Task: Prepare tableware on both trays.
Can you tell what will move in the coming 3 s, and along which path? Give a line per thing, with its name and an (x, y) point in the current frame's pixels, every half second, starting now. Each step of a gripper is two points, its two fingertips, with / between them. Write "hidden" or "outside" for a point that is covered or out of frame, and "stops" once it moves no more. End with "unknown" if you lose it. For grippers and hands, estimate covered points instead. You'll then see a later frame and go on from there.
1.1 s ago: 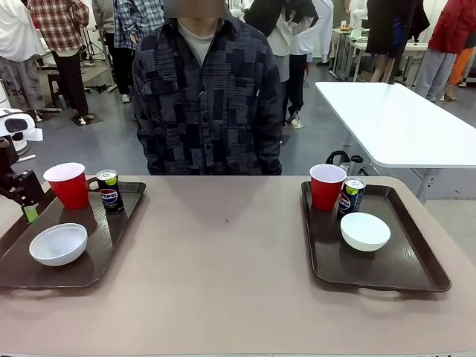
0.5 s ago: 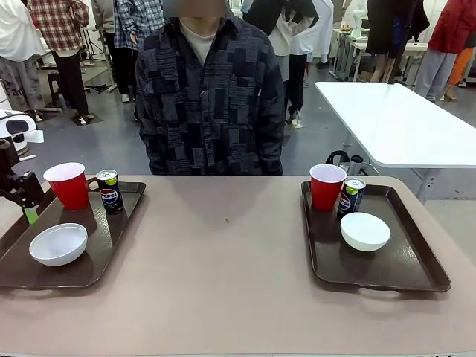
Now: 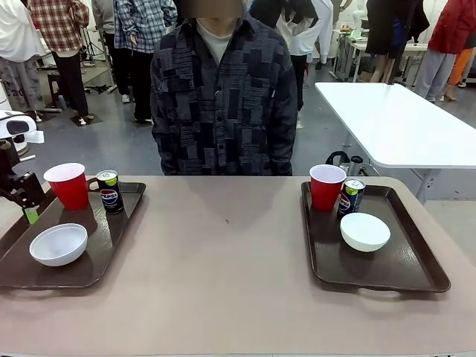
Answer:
robot's left gripper: (30, 223)/outside (31, 221)/outside outside outside outside outside outside

